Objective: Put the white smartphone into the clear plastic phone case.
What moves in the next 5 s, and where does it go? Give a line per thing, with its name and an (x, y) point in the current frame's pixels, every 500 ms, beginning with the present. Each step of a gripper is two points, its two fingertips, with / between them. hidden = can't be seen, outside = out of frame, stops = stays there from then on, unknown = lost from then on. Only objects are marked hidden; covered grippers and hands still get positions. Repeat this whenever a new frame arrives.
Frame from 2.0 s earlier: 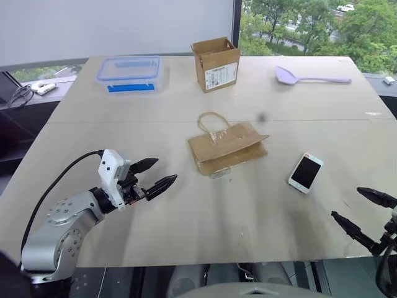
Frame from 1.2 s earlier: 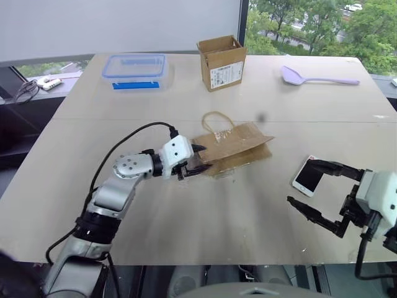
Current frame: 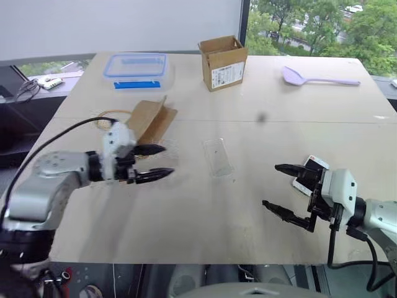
clear plastic phone case: (218, 158) (218, 158) (220, 159) (224, 160) (227, 161) (227, 162) (228, 162) (230, 162) stops
left gripper: (166, 149)/(174, 170) (213, 156)/(207, 179) (218, 160)/(213, 179) (223, 161)/(221, 174) (223, 162)/(223, 172) (228, 166)/(228, 172) (232, 169)/(233, 172) (235, 169)/(236, 172) (237, 166)/(239, 173) (233, 147)/(238, 174) (230, 149)/(239, 178)
right gripper: (275, 166)/(262, 202) (279, 166)/(264, 201) (280, 165)/(264, 199) (279, 163)/(263, 197) (283, 163)/(265, 197) (301, 171)/(283, 205) (319, 181)/(303, 214) (330, 177)/(315, 208) (329, 172)/(309, 195) (331, 173)/(303, 185) (320, 169)/(300, 178)

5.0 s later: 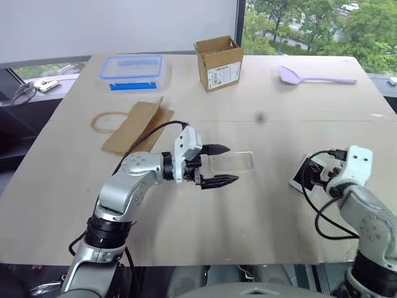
white smartphone: (308, 174) (305, 173) (305, 174) (305, 178) (301, 181) (292, 179) (257, 159) (244, 158) (240, 159) stops
left gripper: (230, 149)/(239, 178) (239, 152)/(248, 181) (241, 156)/(251, 185) (234, 157)/(245, 186) (223, 158)/(234, 186) (214, 158)/(225, 185) (197, 165)/(206, 193) (183, 165)/(195, 192) (183, 160)/(196, 187) (188, 158)/(200, 184) (193, 155)/(205, 181)
right gripper: (320, 169)/(300, 178) (314, 174)/(294, 168) (314, 175)/(292, 172) (314, 176)/(293, 178) (310, 176)/(291, 184) (299, 171)/(283, 184) (259, 148)/(253, 169) (244, 147)/(242, 168) (238, 147)/(237, 167) (235, 145)/(234, 163) (233, 142)/(231, 160)

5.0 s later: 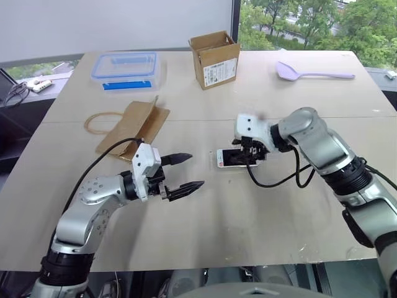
left gripper: (193, 155)/(205, 181) (193, 162)/(198, 173) (194, 165)/(195, 167) (197, 168)/(198, 171) (196, 170)/(197, 172) stops
right gripper: (233, 142)/(231, 160) (234, 142)/(233, 150) (233, 148)/(234, 150) (225, 148)/(225, 151) (237, 179)/(237, 183) (244, 172)/(244, 174) (223, 151)/(223, 155) (223, 156)/(223, 159) (225, 162)/(225, 165) (223, 161)/(223, 163) (223, 153)/(223, 156)

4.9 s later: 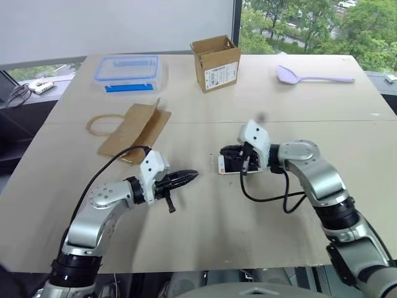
white smartphone: (240, 164) (240, 161) (239, 160) (239, 161) (239, 162) (238, 162) (238, 162) (238, 161) (234, 160) (227, 160) (226, 161)
left gripper: (198, 171)/(199, 174) (195, 174)/(196, 176) (194, 176)/(195, 178) (195, 176)/(197, 178) (196, 177)/(197, 179) (195, 179)/(196, 181) (198, 172)/(200, 175) (204, 164)/(205, 167) (206, 160)/(207, 161) (204, 160)/(206, 162) (202, 160)/(203, 162)
right gripper: (220, 150)/(220, 153) (233, 166)/(233, 169) (234, 171)/(234, 174) (227, 166)/(227, 169) (222, 164)/(222, 166) (219, 163)/(219, 165) (230, 162)/(230, 165) (250, 161)/(249, 163) (258, 160)/(257, 163) (251, 160)/(250, 162) (251, 160)/(250, 163)

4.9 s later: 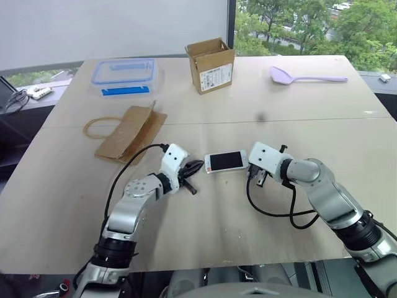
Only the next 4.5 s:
left gripper: (203, 161)/(204, 163) (199, 155)/(200, 157) (213, 162)/(215, 164) (218, 163)/(219, 165) (215, 165)/(216, 167) (214, 166)/(215, 168) (216, 166)/(217, 168) (209, 166)/(214, 171) (188, 164)/(202, 178) (178, 171)/(195, 190)
right gripper: (251, 160)/(250, 163) (251, 161)/(250, 163) (254, 155)/(253, 157) (245, 159)/(245, 161) (245, 161)/(244, 164) (243, 166)/(243, 168) (240, 159)/(240, 161) (255, 159)/(251, 166) (291, 166)/(277, 183) (315, 174)/(295, 194)

